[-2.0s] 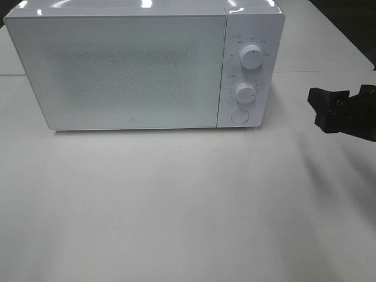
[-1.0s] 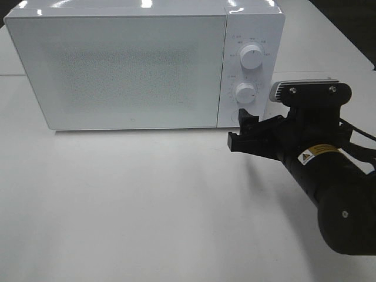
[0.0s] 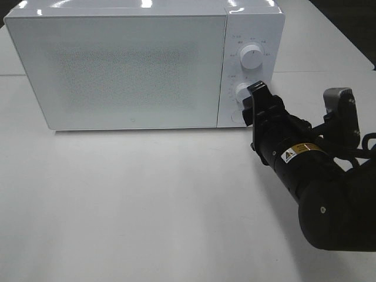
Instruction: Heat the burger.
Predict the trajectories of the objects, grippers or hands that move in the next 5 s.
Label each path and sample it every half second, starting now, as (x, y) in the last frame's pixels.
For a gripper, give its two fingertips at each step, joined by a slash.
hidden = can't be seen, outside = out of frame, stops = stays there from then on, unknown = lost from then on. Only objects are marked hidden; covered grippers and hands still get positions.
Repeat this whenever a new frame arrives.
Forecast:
white microwave door: (123, 72) (123, 72) (123, 72) (123, 72) (123, 72) (123, 72) (122, 76) (114, 95) (96, 111) (74, 126) (52, 141)
right gripper: (268, 118)/(270, 120) (267, 132)/(267, 135) (253, 135)/(253, 138) (246, 122)/(246, 125) (246, 110)/(246, 113) (242, 113)/(243, 116) (240, 115)/(240, 118) (239, 115)/(239, 118) (239, 117)/(239, 120) (239, 119)/(239, 122) (239, 122)/(239, 125)

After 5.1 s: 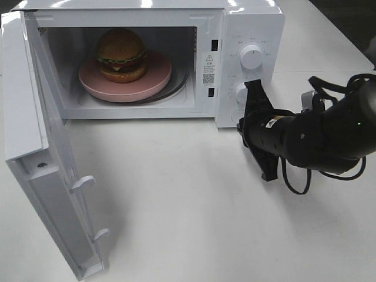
right gripper: (239, 123)/(239, 126) (233, 151)/(234, 154) (236, 161)/(239, 163) (243, 160)/(246, 160) (251, 157)/(253, 155) (225, 146)/(227, 144) (199, 135)/(201, 131) (176, 127)/(177, 117) (159, 122)/(160, 105) (146, 117)/(147, 96) (136, 111)/(136, 88)

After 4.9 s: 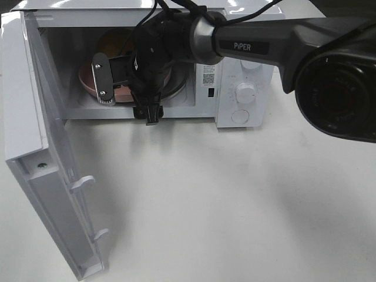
pink plate: (125, 76) (125, 76) (128, 78) (128, 80) (131, 89) (137, 96) (145, 100) (164, 109) (190, 117) (224, 127) (274, 128)
burger: (121, 56) (121, 56) (125, 56) (126, 58) (129, 67) (136, 72) (147, 74) (164, 80) (188, 85) (220, 92) (270, 91)
right gripper: (136, 113)/(136, 88) (134, 106)/(133, 89) (130, 98)/(130, 93) (129, 100)/(129, 95) (135, 111)/(135, 106) (146, 119)/(146, 114) (163, 124)/(163, 119) (191, 133)/(191, 127) (227, 143)/(227, 136) (271, 154)/(271, 147) (329, 156)/(329, 148)

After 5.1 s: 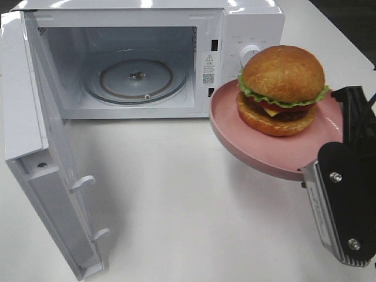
pink plate: (284, 127) (351, 121) hidden hidden hidden hidden (375, 201) stops
burger: (281, 90) (354, 85) hidden hidden hidden hidden hidden hidden hidden hidden hidden
right gripper: (341, 156)/(341, 148) (375, 150)/(375, 143) (375, 168)/(375, 160) (375, 185)/(375, 178) (375, 203)/(375, 195) (371, 207)/(373, 199) (366, 212)/(370, 204) (351, 212)/(359, 203) (334, 211)/(347, 202) (351, 217)/(360, 207) (372, 222)/(375, 211)

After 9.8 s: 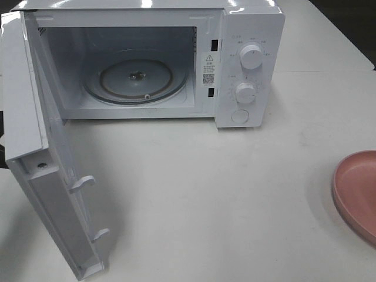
white microwave door: (48, 144) (79, 116) (110, 88) (123, 76) (123, 73) stops
left gripper: (13, 122)/(16, 123) (72, 100)/(76, 101) (131, 77)/(135, 78) (169, 59)/(173, 60) (187, 58)/(191, 59) (182, 77)/(187, 78) (169, 163)/(173, 161) (161, 214)/(166, 211) outside outside outside

